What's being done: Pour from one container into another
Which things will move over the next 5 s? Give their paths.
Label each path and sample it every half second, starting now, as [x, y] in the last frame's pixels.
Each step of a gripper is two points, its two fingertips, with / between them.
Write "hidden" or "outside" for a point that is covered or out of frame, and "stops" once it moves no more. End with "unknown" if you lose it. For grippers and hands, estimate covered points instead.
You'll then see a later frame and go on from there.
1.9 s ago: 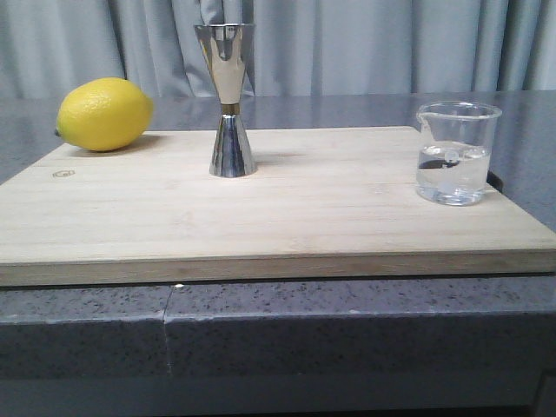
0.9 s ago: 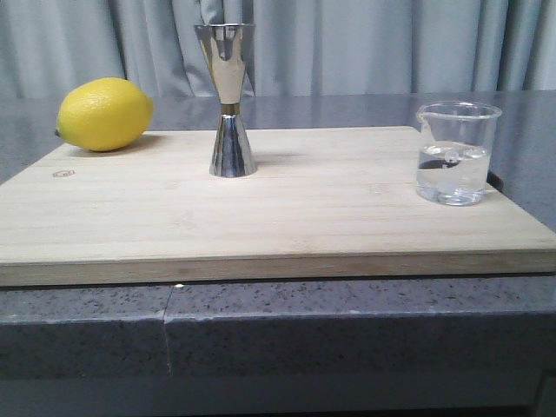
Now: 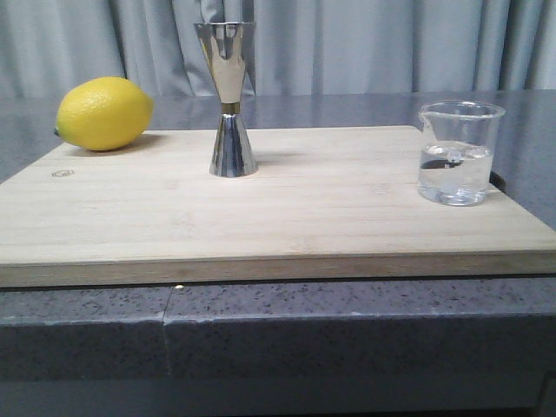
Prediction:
robot's left gripper: outside outside outside outside outside outside outside [155, 81]/[175, 74] [224, 92]/[247, 96] [252, 98]/[267, 100] [269, 77]/[276, 76]

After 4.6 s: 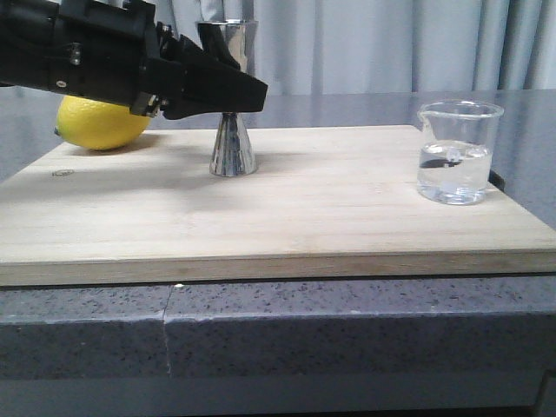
steel double-cone jigger: [230, 98] [235, 89] [240, 81] [243, 76] stops
small clear glass beaker: [456, 153] [456, 153] [456, 153] [456, 153] [456, 153] [447, 143] [436, 130] [418, 82] [394, 0] hidden hidden
robot's left gripper: [255, 96]/[266, 98] [272, 70]/[279, 69] stops
robot's right gripper: outside outside outside [472, 11]/[551, 14] [448, 107]/[526, 98] [397, 159]/[470, 145] [409, 151]/[452, 143] [377, 52]/[419, 50] outside outside outside

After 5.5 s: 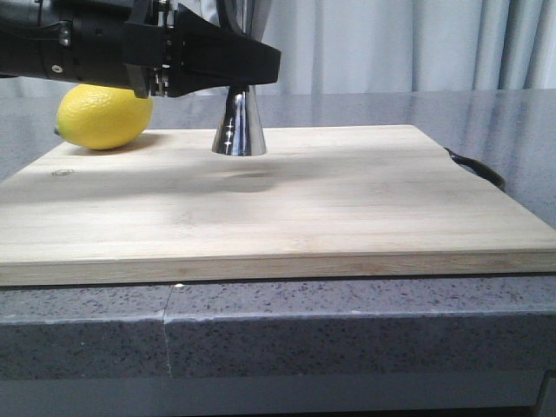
small clear glass beaker: hidden hidden hidden hidden hidden hidden hidden hidden hidden [440, 56] [403, 96]
robot's right gripper: outside outside outside outside outside outside outside outside outside [418, 51]/[462, 51] [371, 98]/[412, 96]

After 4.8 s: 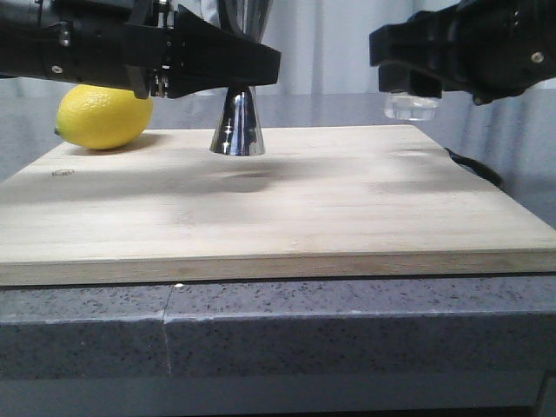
steel double-cone jigger: [242, 75] [242, 75] [242, 75] [242, 75] [242, 75] [241, 75] [221, 71] [211, 81] [213, 94] [213, 98] [212, 98]
small clear glass beaker: [413, 79] [389, 121] stops
robot's left gripper: [274, 68]/[280, 67] [274, 68]/[280, 67] [274, 68]/[280, 67] [274, 68]/[280, 67] [274, 68]/[280, 67] [274, 68]/[280, 67] [256, 66]/[261, 66] [242, 67]/[246, 69] [244, 101]/[249, 103] stops
robot's right gripper: [387, 80]/[429, 80] [364, 121]/[403, 117] [350, 134]/[412, 128] [358, 115]/[430, 110] [434, 89]/[504, 81] [521, 30]/outside [524, 35]/outside stops

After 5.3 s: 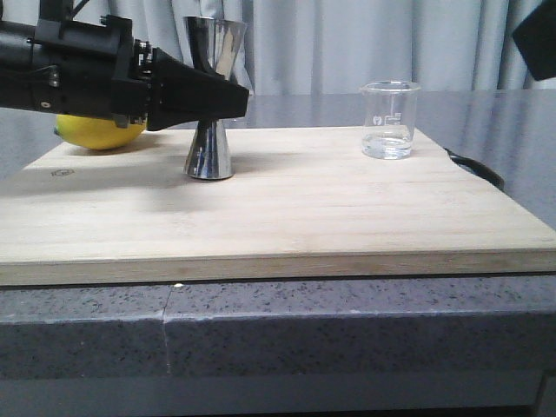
robot's left gripper: [244, 102]/[249, 104] [243, 102]/[251, 105] [208, 100]/[220, 110] [48, 28]/[60, 39] outside stops
robot's right gripper: [525, 35]/outside [525, 35]/outside [526, 36]/outside outside outside outside stops

